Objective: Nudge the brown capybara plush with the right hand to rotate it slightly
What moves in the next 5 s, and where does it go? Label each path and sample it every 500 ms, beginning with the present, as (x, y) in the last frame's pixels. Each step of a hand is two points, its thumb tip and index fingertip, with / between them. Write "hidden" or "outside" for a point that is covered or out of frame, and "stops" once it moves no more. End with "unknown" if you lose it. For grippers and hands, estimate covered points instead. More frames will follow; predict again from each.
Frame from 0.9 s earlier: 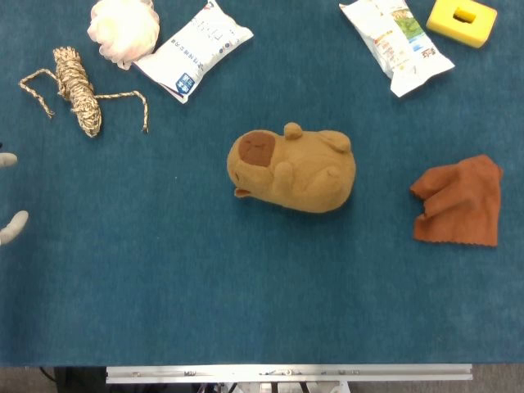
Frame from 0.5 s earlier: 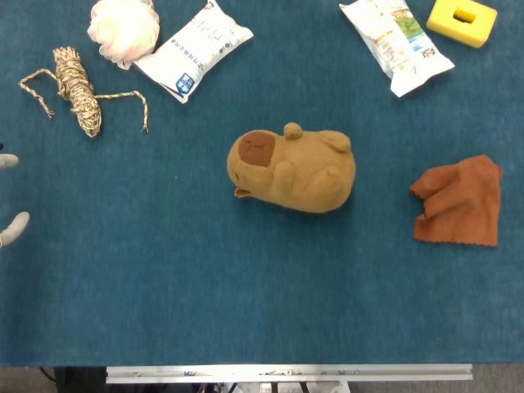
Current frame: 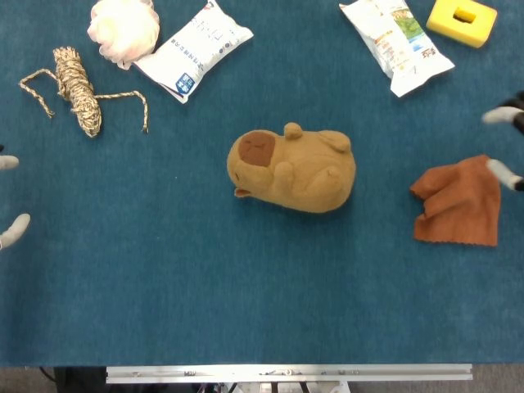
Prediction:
left robot hand: (27, 217)/(16, 162) (23, 221)/(12, 166) (18, 222)/(5, 167) (13, 222)/(1, 168) stops
right robot hand: (490, 163)/(485, 119) (398, 155)/(382, 115) (352, 146)/(333, 120) (338, 147)/(318, 130) (333, 156)/(319, 142) (346, 153)/(328, 124) (339, 156)/(327, 138) (342, 150)/(315, 114) (343, 149)/(322, 124) (350, 150)/(328, 116) (360, 151)/(329, 96)

